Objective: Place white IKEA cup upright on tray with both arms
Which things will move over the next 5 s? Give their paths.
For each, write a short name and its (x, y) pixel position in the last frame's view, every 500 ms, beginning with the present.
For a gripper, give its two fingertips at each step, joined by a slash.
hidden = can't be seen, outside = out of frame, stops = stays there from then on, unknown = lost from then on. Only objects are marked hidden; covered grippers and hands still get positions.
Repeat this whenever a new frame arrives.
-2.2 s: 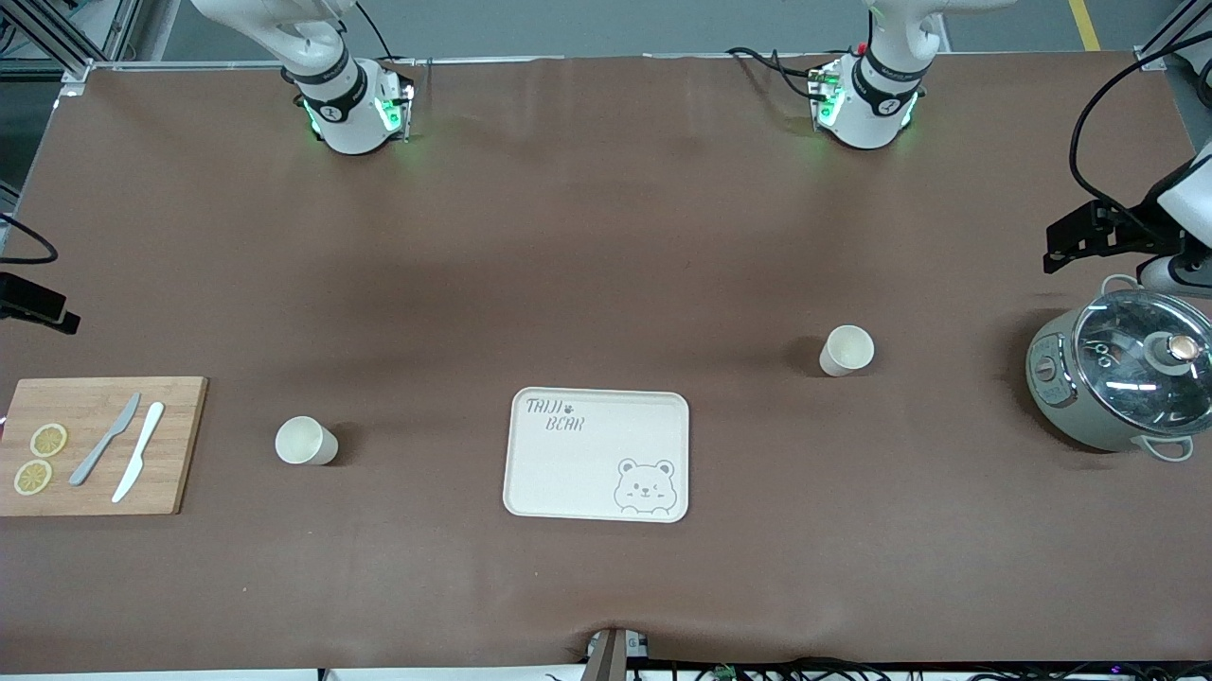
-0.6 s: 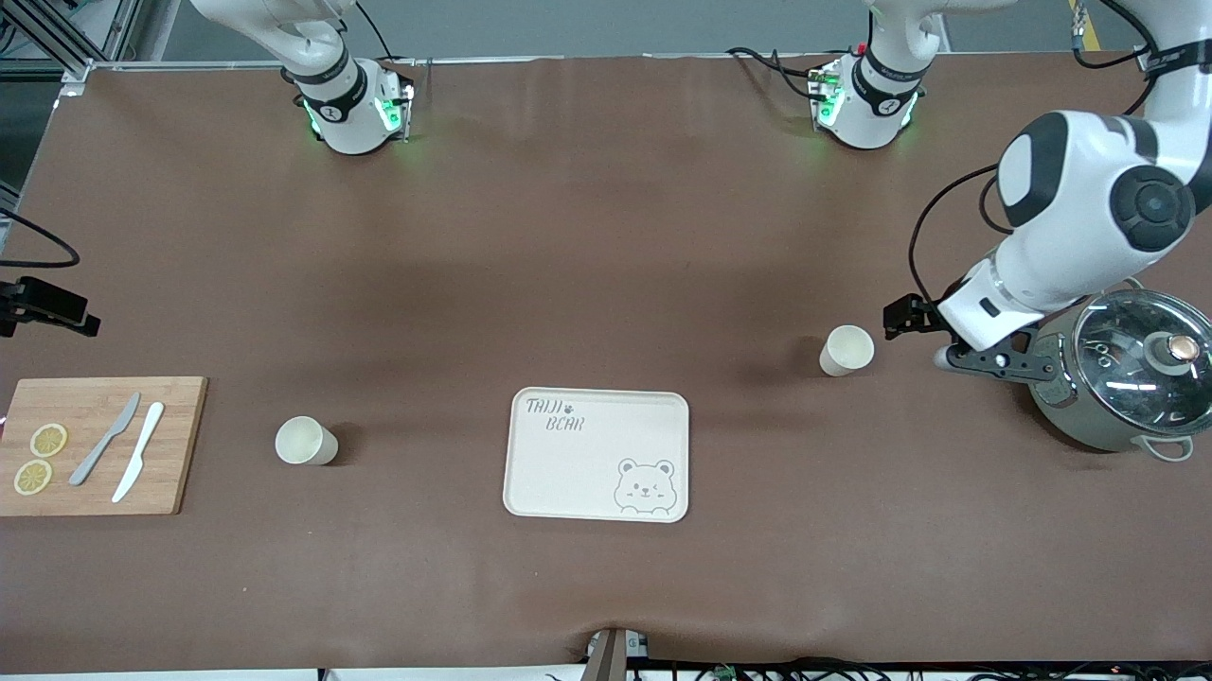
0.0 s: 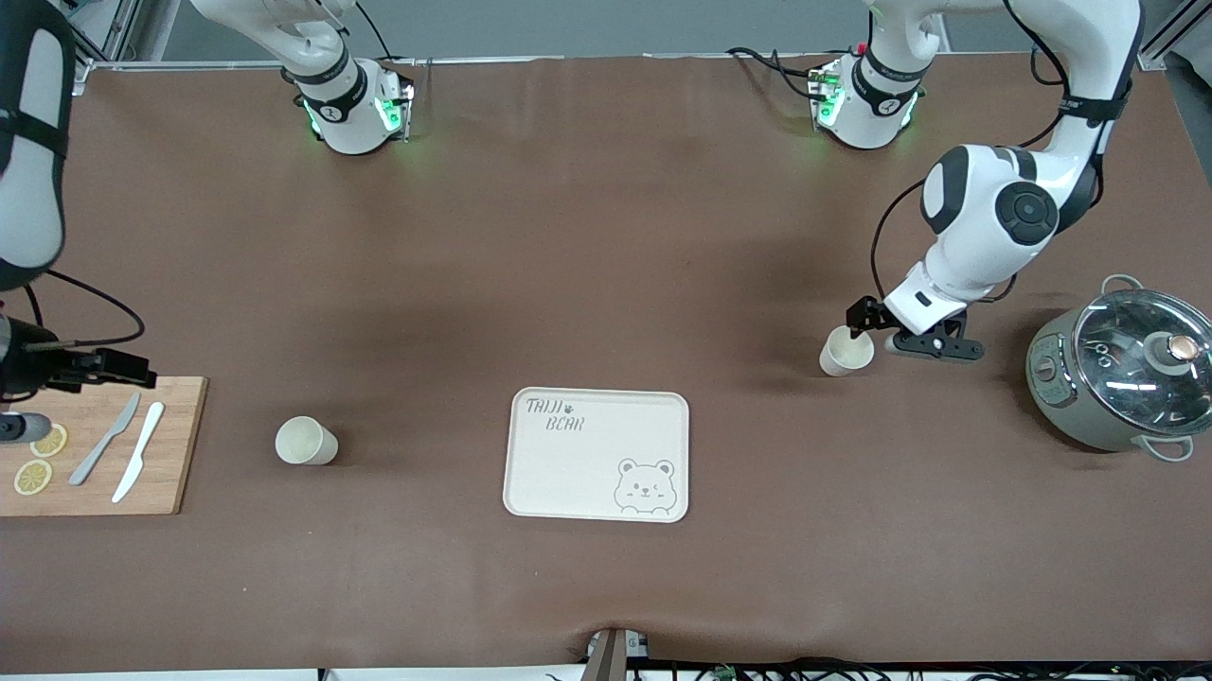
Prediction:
white cup: (846, 350) (846, 350) (846, 350) (846, 350) (847, 350) (848, 348) (837, 358) (773, 370) (720, 392) (679, 416) (658, 423)
robot's left gripper: (854, 335)/(907, 342) (848, 334)/(898, 340) (846, 340)/(896, 346) (844, 344)/(894, 350) (851, 352)/(882, 355) (865, 356)/(867, 356) (853, 363)/(855, 363) (802, 363)/(804, 362) (727, 398)/(729, 397) (691, 417)/(693, 416) (675, 425)/(676, 424)
robot's right gripper: (83, 386)/(152, 382) (136, 422)/(196, 417) (181, 438)/(235, 437) (200, 444)/(251, 444) (221, 446)/(271, 446) (236, 447)/(285, 446) (246, 444)/(294, 443) (250, 444)/(299, 442) (272, 444)/(295, 443) (285, 444)/(286, 444) (296, 445)/(298, 445)

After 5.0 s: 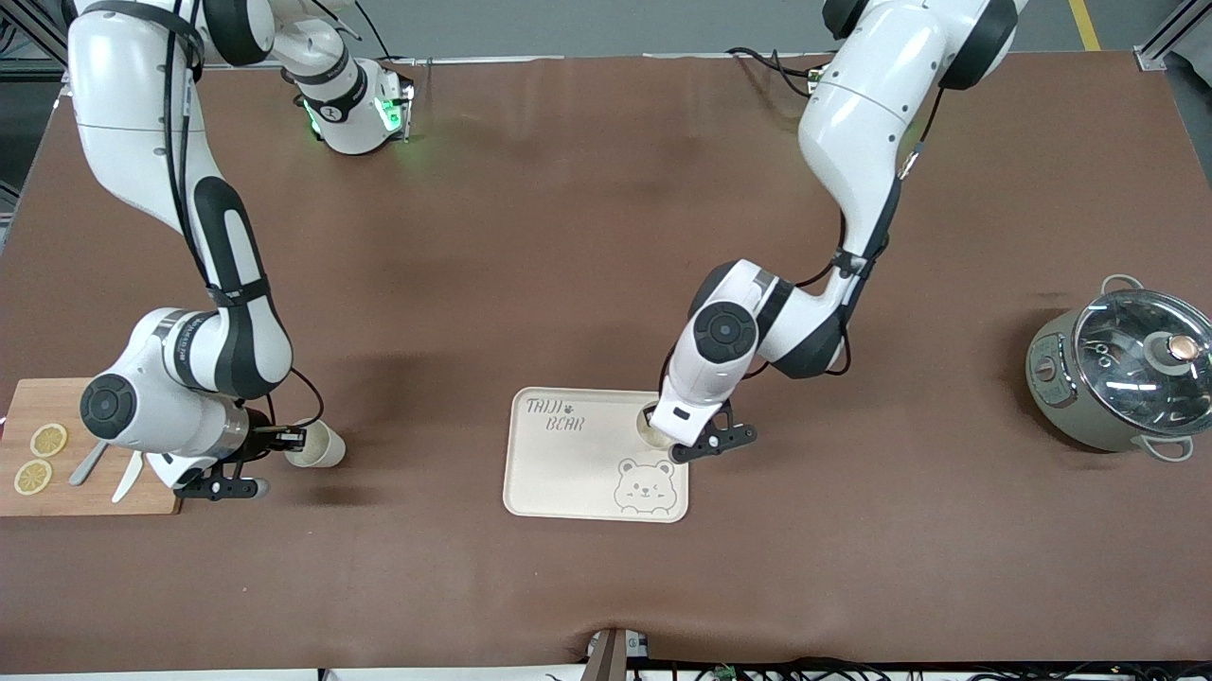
white cup: (314, 445) (350, 436) (447, 431) (507, 439) (542, 449) (545, 450) stops
robot's left gripper: (674, 425)/(676, 424) (670, 424)/(673, 423) (649, 427)/(686, 415) (663, 404)/(713, 385) (741, 388)/(801, 369) (858, 407)/(924, 394) (956, 379)/(1028, 367) (1040, 306)/(1122, 297) (1077, 262)/(1166, 265) (1061, 253)/(1147, 258) (1074, 259)/(1159, 262)
robot's right gripper: (297, 445)/(298, 445) (325, 436)/(327, 437) (434, 421)/(436, 422) (497, 432)/(498, 433) (531, 442)/(533, 443) (537, 444)/(539, 445) (539, 442)/(542, 444) (522, 432)/(556, 452) (517, 432)/(561, 457) (493, 411)/(543, 435) (376, 340)/(437, 362)

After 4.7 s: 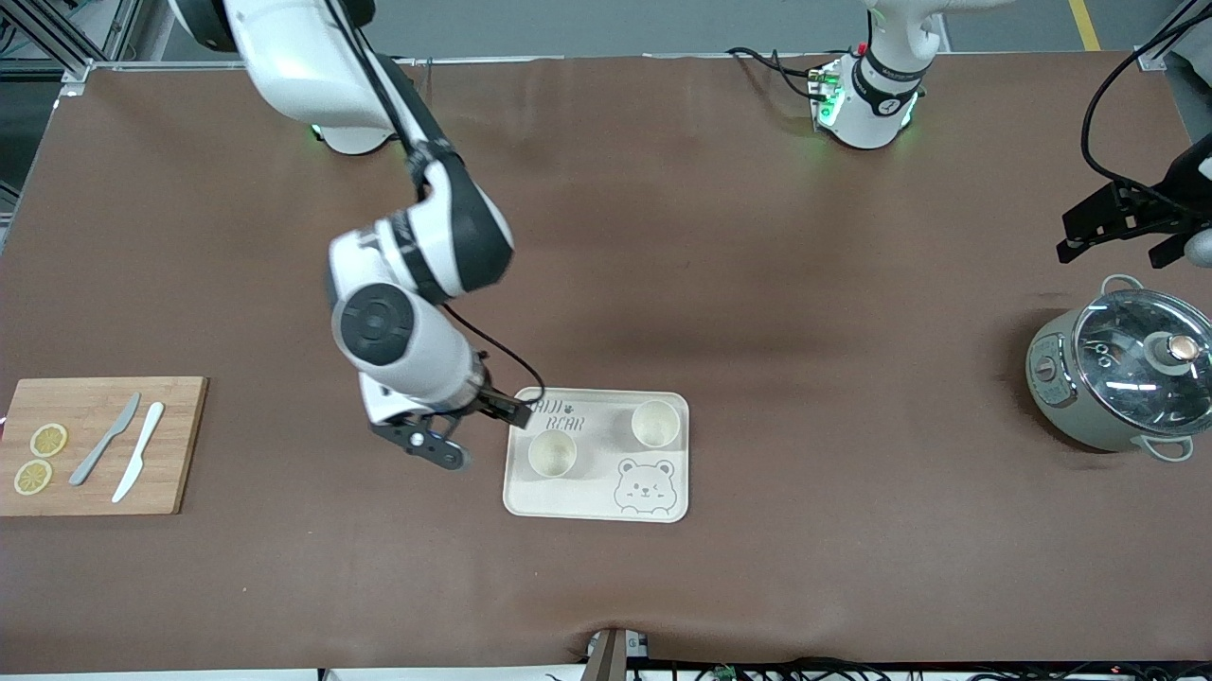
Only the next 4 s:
robot's right gripper: (465, 394)/(518, 418) (324, 305)/(389, 326) (154, 254)/(223, 263) (62, 279)/(138, 286) (89, 307)/(162, 313) (100, 313)/(170, 318) (93, 290)/(163, 295) (59, 281)/(130, 284) (34, 270)/(104, 272)

